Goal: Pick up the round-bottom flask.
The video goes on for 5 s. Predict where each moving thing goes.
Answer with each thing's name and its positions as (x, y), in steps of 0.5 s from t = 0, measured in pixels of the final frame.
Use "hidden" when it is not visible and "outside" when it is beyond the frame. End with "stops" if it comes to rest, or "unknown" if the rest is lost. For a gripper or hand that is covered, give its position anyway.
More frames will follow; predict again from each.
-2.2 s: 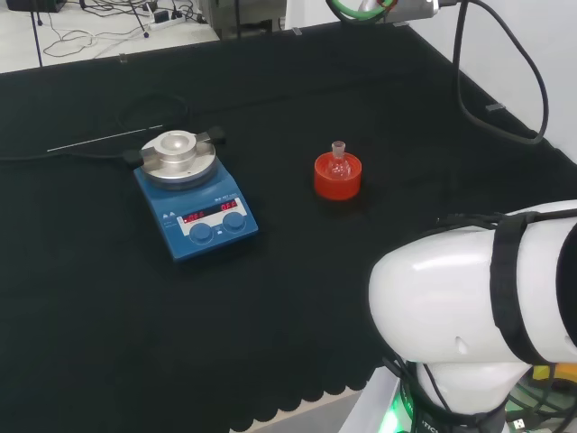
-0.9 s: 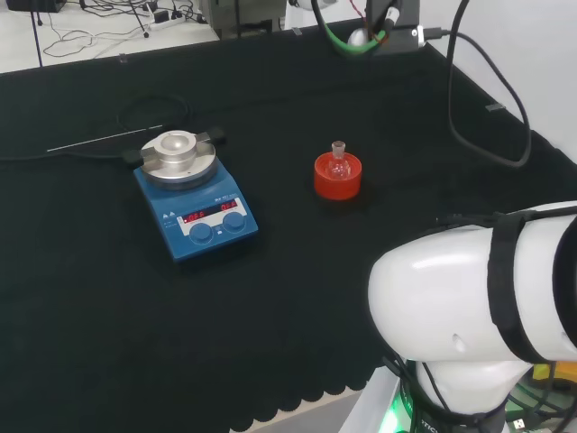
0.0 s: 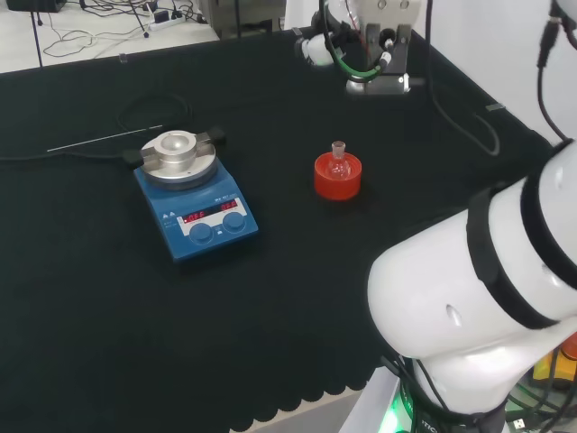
robot's hand: (312, 36) (324, 70) (341, 89) (341, 103) (345, 139) (343, 142) (341, 143) (344, 142) (341, 145) stops

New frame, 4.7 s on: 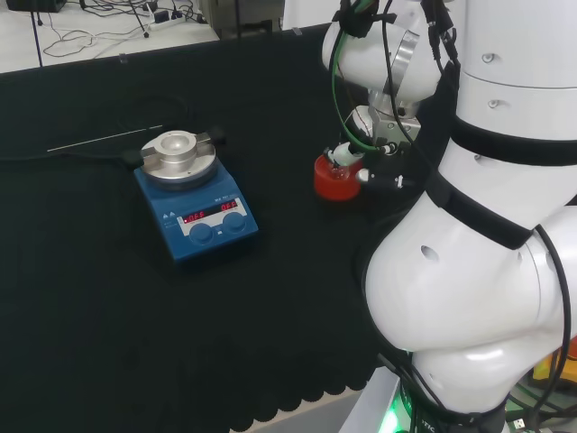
robot's hand: (339, 146) (345, 149) (345, 145) (352, 148) (356, 157) (359, 156) (359, 158) (360, 158) (358, 164) (359, 163) (361, 150)

